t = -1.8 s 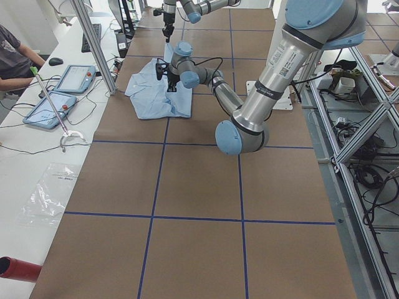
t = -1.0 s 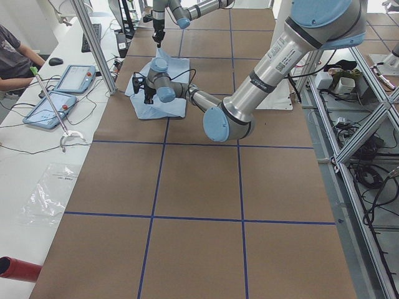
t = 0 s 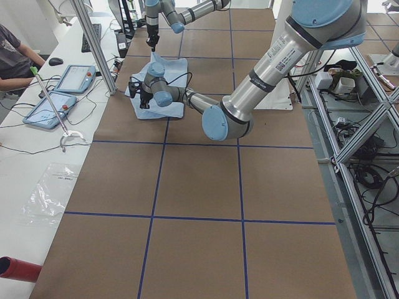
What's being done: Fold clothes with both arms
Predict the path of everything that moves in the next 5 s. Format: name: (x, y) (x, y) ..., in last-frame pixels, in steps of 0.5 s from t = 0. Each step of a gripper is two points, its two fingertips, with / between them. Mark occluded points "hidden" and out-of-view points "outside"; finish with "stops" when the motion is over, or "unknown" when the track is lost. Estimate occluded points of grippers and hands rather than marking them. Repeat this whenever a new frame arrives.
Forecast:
light blue shirt: (160, 88) (160, 89) (160, 89) (160, 89) (160, 89) (164, 87) (177, 81) (190, 75) (199, 74) (207, 74) (212, 73)
robot's left gripper: (142, 108)/(142, 108) (143, 112)/(141, 102) (142, 113)/(139, 100) (142, 112)/(139, 99) (142, 112)/(140, 99) (142, 113)/(140, 100) (143, 114)/(141, 100) (145, 114)/(143, 101) (147, 115)/(144, 101) (159, 106)/(157, 93) (181, 98)/(178, 86)
robot's right gripper: (154, 52)/(154, 52) (153, 55)/(156, 53) (160, 58)/(166, 53) (178, 60)/(182, 54) (183, 63)/(186, 59) (184, 61)/(184, 61) (199, 51)/(199, 51) (231, 51)/(231, 51) (254, 56)/(254, 56) (241, 56)/(240, 53) (218, 46)/(219, 44)

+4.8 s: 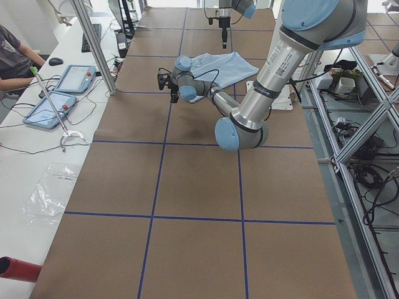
light blue shirt: (212, 73) (212, 73) (212, 73) (212, 73) (212, 73) (211, 74) (206, 78) (194, 85) (185, 88) (181, 90) (180, 91)
robot's left gripper: (171, 102)/(169, 89) (188, 97)/(185, 85) (191, 100)/(188, 90) (192, 102)/(189, 92) (193, 102)/(191, 93) (193, 96)/(192, 95) (181, 96)/(181, 96) (156, 100)/(156, 100) (142, 96)/(142, 96) (138, 96)/(138, 95) (139, 100)/(138, 88)
robot's right gripper: (225, 49)/(225, 47) (215, 44)/(216, 42) (213, 44)/(214, 42) (212, 43)/(213, 41) (211, 43)/(212, 41) (210, 42)/(212, 40) (209, 42)/(211, 40) (207, 41)/(209, 39) (205, 42)/(207, 40) (204, 43)/(206, 41) (203, 48)/(205, 45)

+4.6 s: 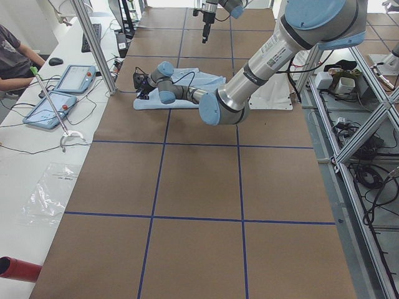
robot's left gripper: (138, 97)/(138, 93) (141, 101)/(140, 88) (155, 105)/(156, 91) (160, 105)/(162, 91) (161, 106)/(162, 93) (161, 106)/(162, 92) (161, 106)/(163, 92) (162, 102)/(163, 88) (162, 101)/(164, 87) (175, 102)/(175, 88) (205, 98)/(202, 85)
robot's right gripper: (204, 44)/(206, 42) (203, 52)/(205, 49) (206, 67)/(206, 60) (211, 78)/(209, 69) (215, 82)/(212, 73) (216, 82)/(213, 73) (215, 80)/(211, 71) (212, 71)/(208, 62) (211, 66)/(208, 56) stops

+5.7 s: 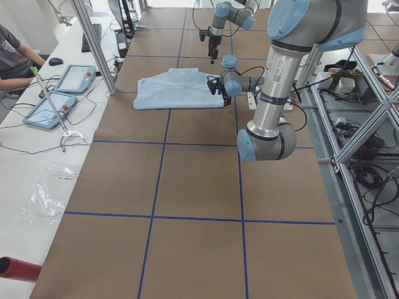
robot's left gripper: (225, 106)/(219, 95) (226, 108)/(221, 98) (225, 107)/(222, 100) (223, 106)/(222, 102) (221, 101)/(220, 101) (220, 96)/(220, 96) stops
robot's right gripper: (212, 64)/(210, 57) (212, 64)/(209, 57) (212, 64)/(210, 57) (212, 64)/(209, 57) (212, 64)/(210, 57) (217, 70)/(218, 63) (218, 76)/(223, 70) (217, 79)/(225, 74) (220, 83)/(227, 77) (220, 84)/(227, 78) (221, 83)/(225, 80)

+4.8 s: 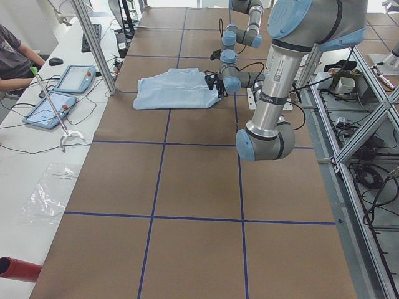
light blue shirt: (179, 90) (179, 90) (179, 90) (182, 90) (191, 89) (197, 90) (198, 91) (198, 92) (195, 92) (192, 92) (189, 92)
robot's left gripper: (219, 97)/(219, 97) (219, 97)/(219, 97) (218, 96)/(218, 96) (219, 92)/(219, 92) (230, 85)/(230, 85) (244, 78)/(243, 78) (241, 82)/(241, 82) (218, 82)/(218, 81) (193, 88)/(193, 88) (183, 91)/(183, 91) (176, 96)/(176, 96)
robot's right gripper: (220, 84)/(227, 78) (222, 82)/(223, 81) (221, 80)/(221, 80) (221, 77)/(221, 77) (231, 74)/(231, 74) (243, 71)/(243, 70) (234, 68)/(235, 68) (218, 68)/(218, 68) (201, 69)/(201, 69) (185, 74)/(185, 74) (176, 78)/(176, 77)

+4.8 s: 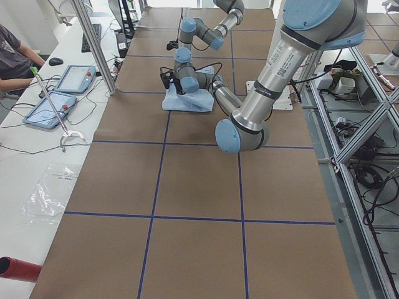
robot's left gripper: (178, 94)/(178, 94) (174, 98)/(174, 97) (171, 101)/(171, 101) (169, 102)/(169, 102) (169, 101)/(168, 101) (169, 103)/(167, 99) (160, 111)/(155, 98) (141, 129)/(142, 115) (136, 155)/(143, 140) (142, 176)/(150, 159) (146, 190)/(152, 172)
robot's right gripper: (180, 76)/(180, 76) (173, 79)/(173, 79) (172, 79)/(172, 79) (172, 80)/(172, 80) (172, 80)/(172, 80) (169, 81)/(173, 79) (163, 72)/(169, 66) (161, 44)/(163, 37) (169, 24)/(168, 18) (177, 20)/(176, 14) (180, 15)/(181, 9)

